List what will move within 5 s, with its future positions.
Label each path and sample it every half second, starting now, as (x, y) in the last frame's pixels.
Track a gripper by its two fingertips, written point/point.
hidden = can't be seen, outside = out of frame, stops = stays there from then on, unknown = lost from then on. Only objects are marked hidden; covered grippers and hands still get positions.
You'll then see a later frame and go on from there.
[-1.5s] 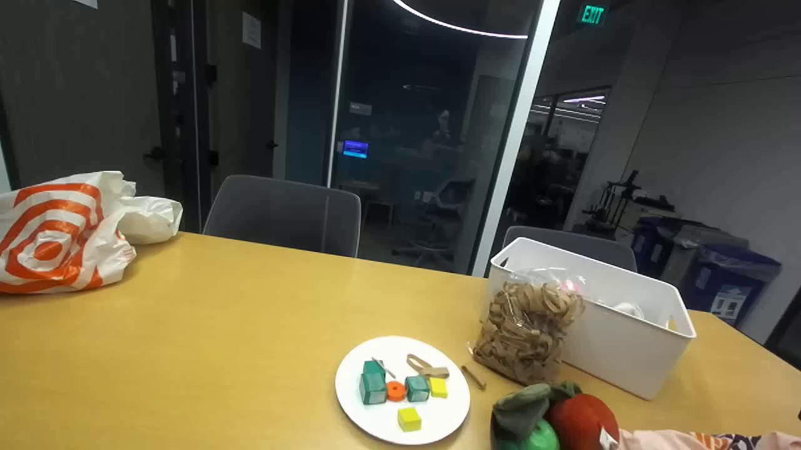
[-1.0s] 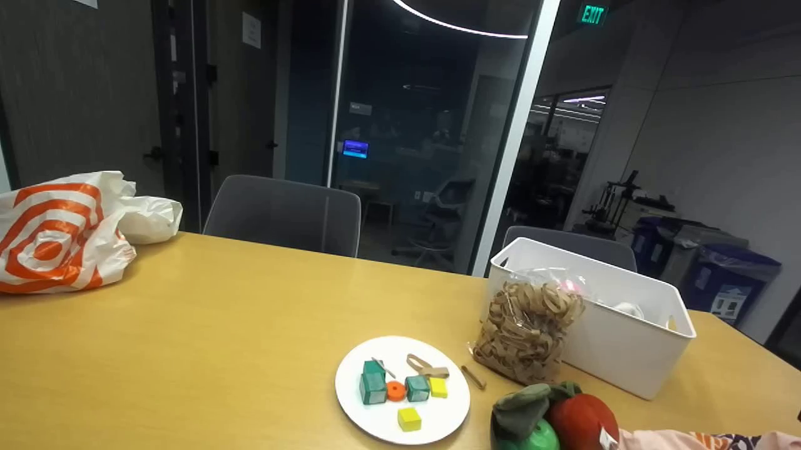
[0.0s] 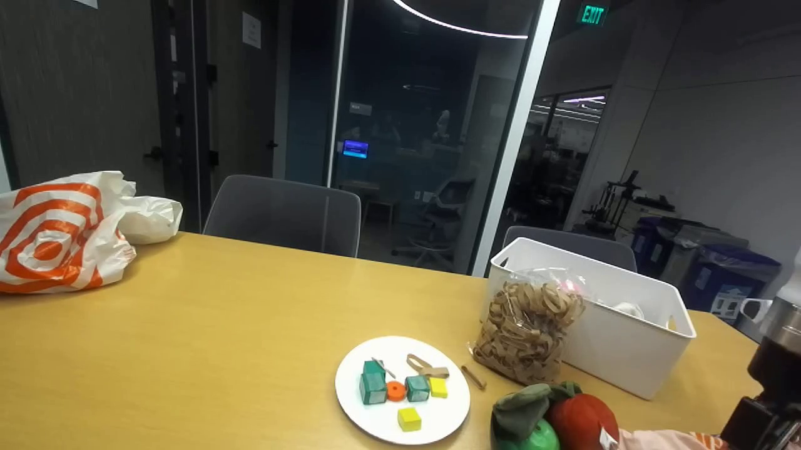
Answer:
pink shirt: (711, 445) (711, 445) (711, 445) (711, 445) (709, 446) (708, 447) (707, 447) hidden (793, 429) hidden hidden
gripper: outside (727, 445)/outside outside outside outside outside outside outside outside outside outside

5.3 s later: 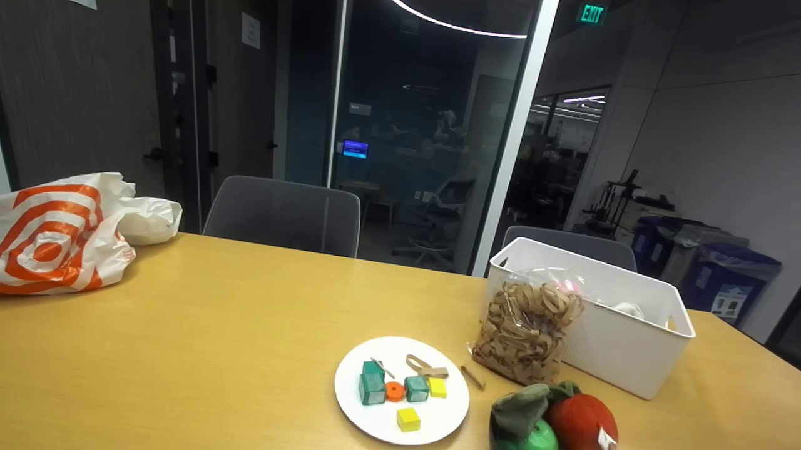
gripper: outside outside outside (797, 406)/(779, 396) (794, 415)/(736, 392) outside/(769, 434) outside outside outside outside outside

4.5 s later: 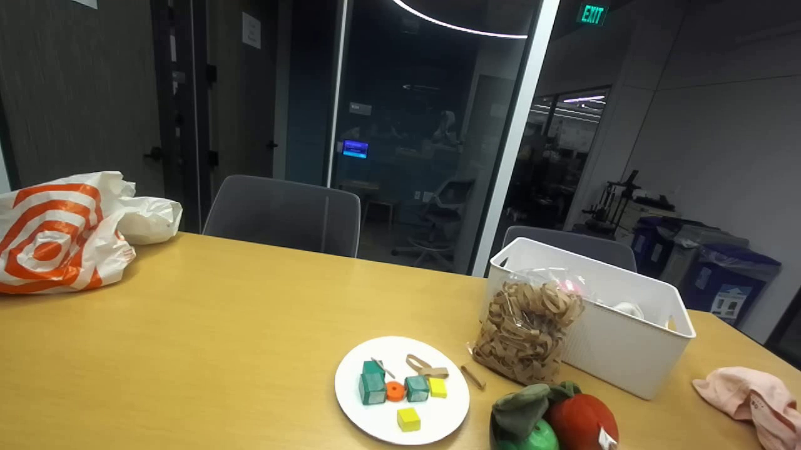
pink shirt: (761, 406) (760, 406) (758, 406) (757, 406) (757, 406) (757, 406) (757, 406) (753, 407) (746, 407) stops
gripper: outside outside outside outside/(793, 441) outside outside outside outside outside (782, 442)/(769, 436) (784, 414)/(774, 409)

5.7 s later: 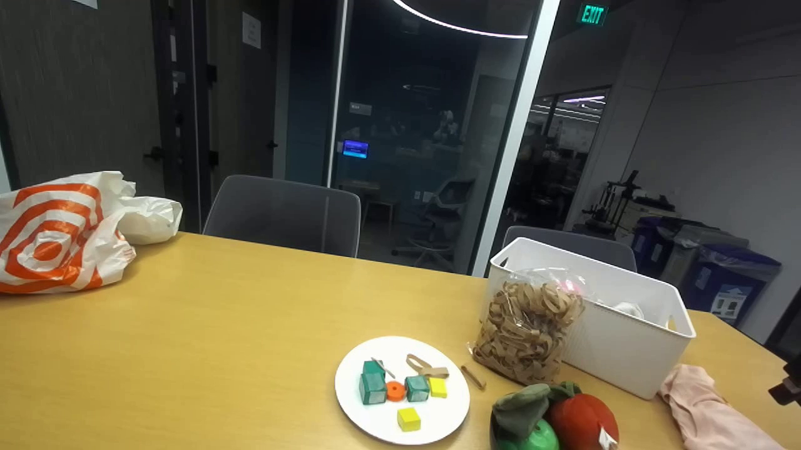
pink shirt: (716, 421) (716, 421) (716, 421) (716, 421) (716, 421) (716, 421) (716, 421) (716, 421) (716, 421) (721, 419) (732, 416)
gripper: outside/(778, 401) outside/(759, 415) (753, 430)/(710, 436) (754, 436)/outside (755, 445)/outside (752, 445)/outside (759, 435)/outside (749, 438)/outside (731, 445)/(722, 448) (745, 439)/(733, 442) (789, 430)/(775, 432)

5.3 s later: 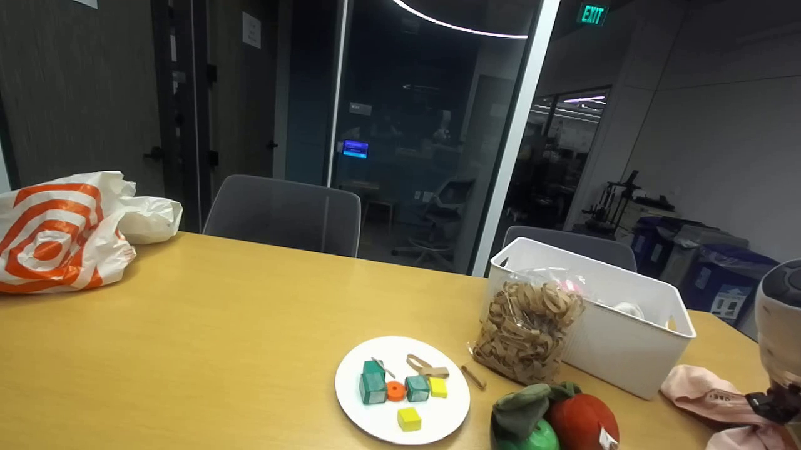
pink shirt: (738, 415) (746, 415) (748, 414) (754, 414) stops
gripper: outside/(798, 426) outside outside outside outside outside/(760, 378) (781, 413)/(721, 377) (750, 404)/(707, 361) (745, 417)/(711, 371) (749, 417)/(726, 386) (739, 411)/(735, 405)

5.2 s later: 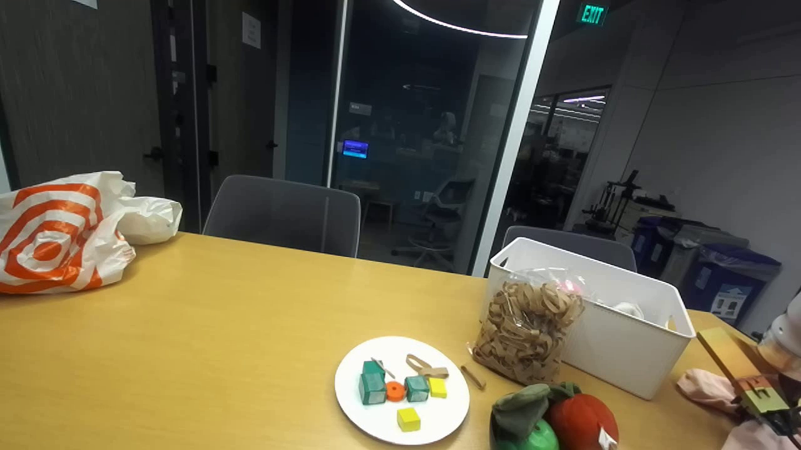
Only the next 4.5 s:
pink shirt: (757, 414) (757, 413) (757, 406) (758, 401) (760, 398) (755, 403) stops
gripper: (740, 412)/(736, 406) (738, 392)/(733, 385) (730, 369)/(723, 362) (734, 347)/(726, 341) (768, 341)/(762, 338) (782, 344)/(755, 326) (764, 365)/(713, 334) (779, 427)/(714, 394) outside/(775, 398) outside

